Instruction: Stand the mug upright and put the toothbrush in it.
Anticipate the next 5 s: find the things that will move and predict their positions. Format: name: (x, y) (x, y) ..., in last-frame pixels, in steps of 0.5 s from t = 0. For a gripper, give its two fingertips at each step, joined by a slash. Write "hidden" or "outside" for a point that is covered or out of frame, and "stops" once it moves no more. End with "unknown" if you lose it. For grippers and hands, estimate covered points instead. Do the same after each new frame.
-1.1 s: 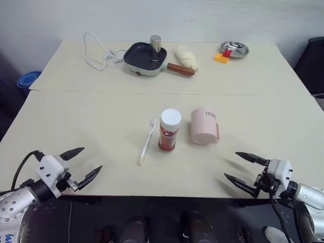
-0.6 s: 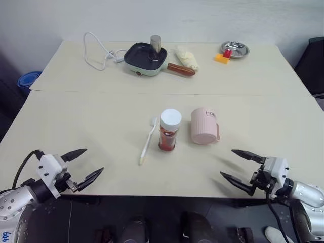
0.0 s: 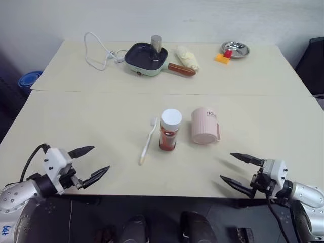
ketchup bottle with white cap: (169, 130) (172, 130) (135, 123) (84, 115) (40, 135) (32, 141) (31, 141) (27, 143) (25, 145) stops
pink mug: (205, 126) (207, 126) (206, 126) (204, 126) (206, 126) (203, 126) (203, 126) (199, 125) (193, 123) (182, 120) (170, 125)
white toothbrush: (148, 141) (150, 141) (149, 141) (148, 141) (149, 141) (147, 141) (146, 141) (144, 141) stops
left gripper: (95, 147)/(110, 166) (162, 125)/(177, 145) (132, 119)/(149, 131) (85, 111)/(104, 117) (36, 138)/(59, 142) (54, 148)/(75, 160) (111, 136)/(124, 158) (120, 137)/(131, 160) (117, 138)/(129, 161) (115, 136)/(128, 158) (106, 138)/(121, 158)
right gripper: (230, 153)/(220, 175) (239, 138)/(225, 162) (226, 135)/(214, 161) (211, 133)/(201, 161) (205, 132)/(196, 160) (236, 144)/(226, 168) (254, 140)/(239, 153) (228, 124)/(218, 128) (204, 127)/(204, 130) (193, 121)/(193, 124) (188, 116)/(185, 122)

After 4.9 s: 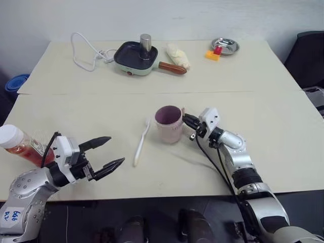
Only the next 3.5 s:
ketchup bottle with white cap: (24, 145) (26, 144) (29, 141) (31, 140) (36, 137) (40, 135) (38, 136) (34, 138)
pink mug: (170, 124) (173, 129) (173, 130) (175, 130) (178, 130) (182, 130) (181, 130) (178, 130)
white toothbrush: (142, 142) (143, 142) (144, 141) (146, 135) (154, 107) (161, 79) (178, 102) (188, 117)
left gripper: (111, 137)/(125, 158) (87, 142)/(104, 157) (86, 156)/(105, 165) (151, 127)/(159, 132) (156, 102)/(163, 106) (162, 76)/(167, 80) (178, 80)/(185, 88) (181, 87)/(191, 100)
right gripper: (183, 114)/(182, 118) (207, 120)/(199, 138) (232, 141)/(228, 164) (227, 139)/(221, 161) (232, 137)/(222, 159) (236, 135)/(224, 156) (239, 134)/(223, 153) (237, 131)/(221, 149)

